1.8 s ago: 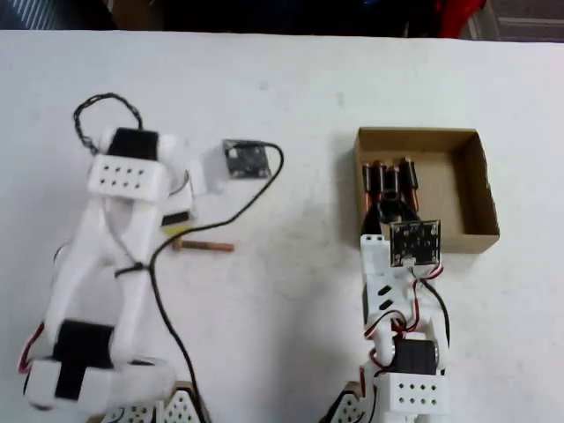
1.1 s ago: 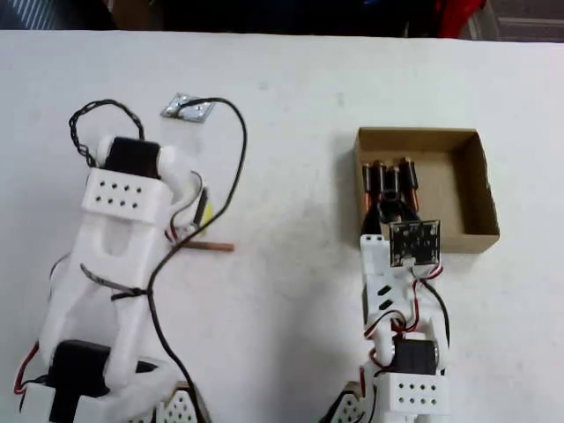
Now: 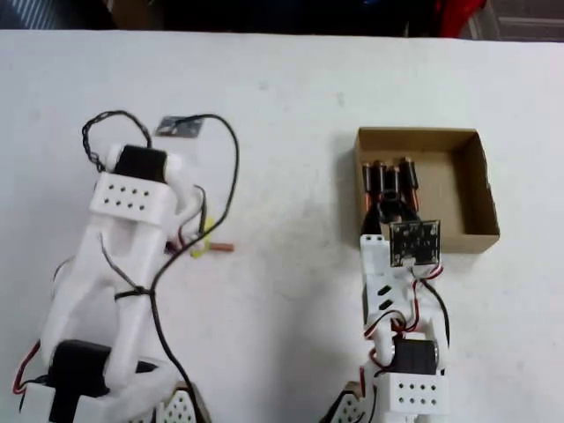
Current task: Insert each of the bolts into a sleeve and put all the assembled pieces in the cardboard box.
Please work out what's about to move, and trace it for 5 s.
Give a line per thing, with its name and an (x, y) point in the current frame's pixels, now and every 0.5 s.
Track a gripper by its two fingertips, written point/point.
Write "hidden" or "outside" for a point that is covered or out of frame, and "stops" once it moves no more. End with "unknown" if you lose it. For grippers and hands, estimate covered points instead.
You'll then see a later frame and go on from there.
left gripper: (175, 247)/(196, 256) (179, 245)/(211, 220) (178, 249)/(212, 222) (178, 252)/(210, 223) (179, 254)/(207, 224) (179, 256)/(204, 226) (178, 256)/(199, 229) (178, 256)/(195, 231) (179, 248)/(189, 231) (179, 244)/(187, 230) (177, 242)/(185, 228)

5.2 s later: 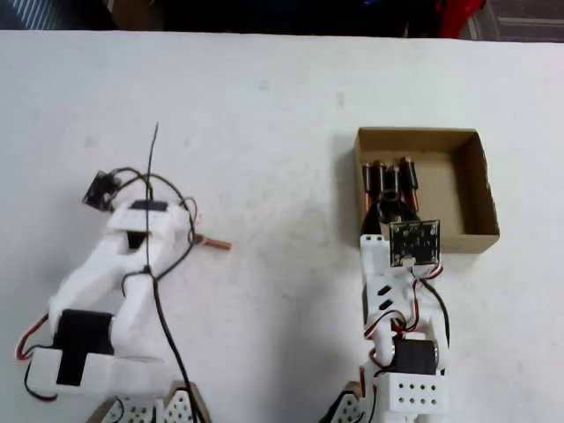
copper bolt: (200, 239) (190, 243) (180, 247) (180, 263) (180, 260) (180, 258) (178, 256) (167, 249) hidden hidden hidden
black sleeve: (390, 204) (390, 204) (390, 204) (390, 204) (390, 204) (389, 204) (304, 219) (279, 224) (279, 220) (279, 216) (277, 215)
left gripper: (176, 241)/(184, 226) (174, 235)/(185, 227) (171, 229)/(185, 228) (175, 241)/(190, 244) (178, 241)/(193, 247) (181, 241)/(195, 249) (179, 237)/(194, 244) (168, 229)/(183, 235) (165, 207)/(180, 212) (161, 184)/(177, 188) (171, 167)/(188, 170)
right gripper: (376, 202)/(401, 201) (376, 202)/(401, 201) (376, 202)/(401, 201) (376, 202)/(401, 201) (376, 202)/(401, 201) (375, 202)/(400, 201) (292, 220)/(311, 209) (266, 224)/(287, 213) (266, 220)/(287, 210) (265, 216)/(287, 206) (264, 214)/(286, 204)

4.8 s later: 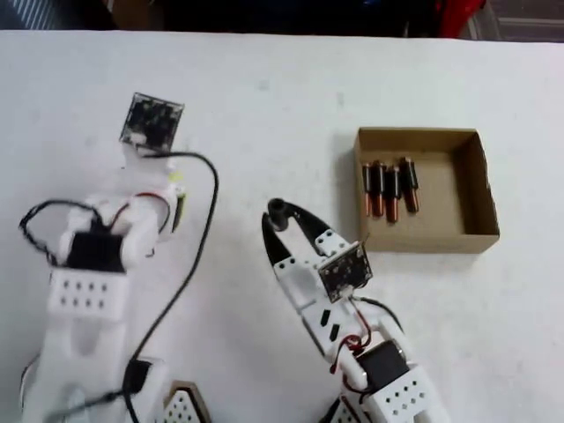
copper bolt: hidden hidden hidden (260, 145) (257, 156) (254, 166) (254, 167) (259, 170) (267, 186) (268, 204) (266, 213)
black sleeve: (279, 214) (276, 216) (273, 217) (270, 219) stops
left gripper: (159, 171)/(175, 174) (189, 161)/(208, 164) (219, 151)/(240, 155) (249, 141)/(272, 145) (247, 151)/(270, 156) (245, 162)/(267, 166) (244, 163)/(267, 168) (248, 166)/(271, 171) (256, 181)/(278, 185) (258, 192)/(286, 200) (254, 186)/(296, 204)
right gripper: (265, 213)/(287, 204) (263, 215)/(284, 204) (261, 217)/(280, 205) (259, 219)/(277, 205) (258, 218)/(276, 205) (257, 218)/(275, 205) stops

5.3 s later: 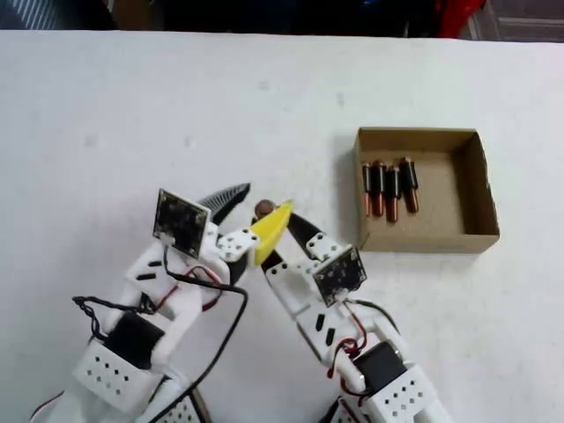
copper bolt: (266, 213) (268, 213) (279, 214) (292, 217) (334, 199) (375, 168) (398, 175) (416, 191) (421, 190) stops
black sleeve: (267, 220) (269, 220) (280, 221) (293, 225) (334, 208) (377, 176) (399, 175) (416, 182) (421, 180) stops
left gripper: (250, 184)/(292, 201) (238, 176)/(273, 190) (191, 186)/(197, 185) (171, 219)/(177, 219) (161, 217)/(166, 217) (152, 225)/(158, 225) (143, 231)/(149, 230) (134, 236)/(140, 235) (136, 234)/(142, 233) (139, 231)/(144, 231) (145, 233)/(151, 233)
right gripper: (254, 219)/(278, 208) (256, 219)/(280, 208) (267, 218)/(289, 209) (280, 222)/(303, 214) (321, 206)/(345, 199) (362, 176)/(386, 170) (386, 176)/(408, 172) (406, 182)/(426, 181) (411, 181)/(432, 181) (418, 173)/(439, 174) (438, 144)/(460, 146)

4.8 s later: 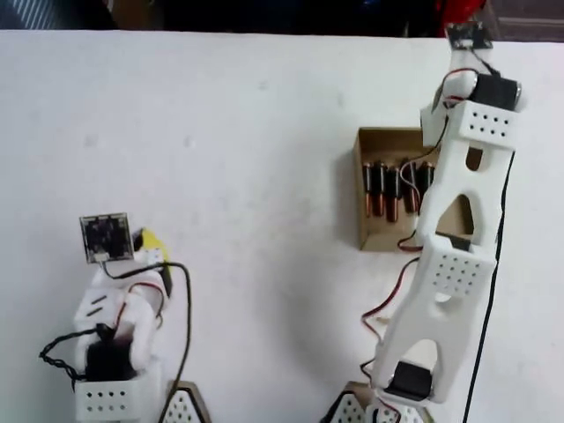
left gripper: (141, 229)/(146, 229) (150, 238)/(157, 238) (157, 259)/(167, 263) (163, 274)/(174, 280) (165, 278)/(176, 284) stops
right gripper: (423, 162)/(444, 164) (462, 117)/(483, 119) (438, 135)/(456, 135) (431, 200)/(447, 198) (435, 263)/(451, 261) (439, 304)/(454, 303) (429, 303)/(443, 303) (409, 274)/(422, 274) (389, 244)/(401, 245) (378, 272)/(388, 273) (374, 281)/(385, 282)

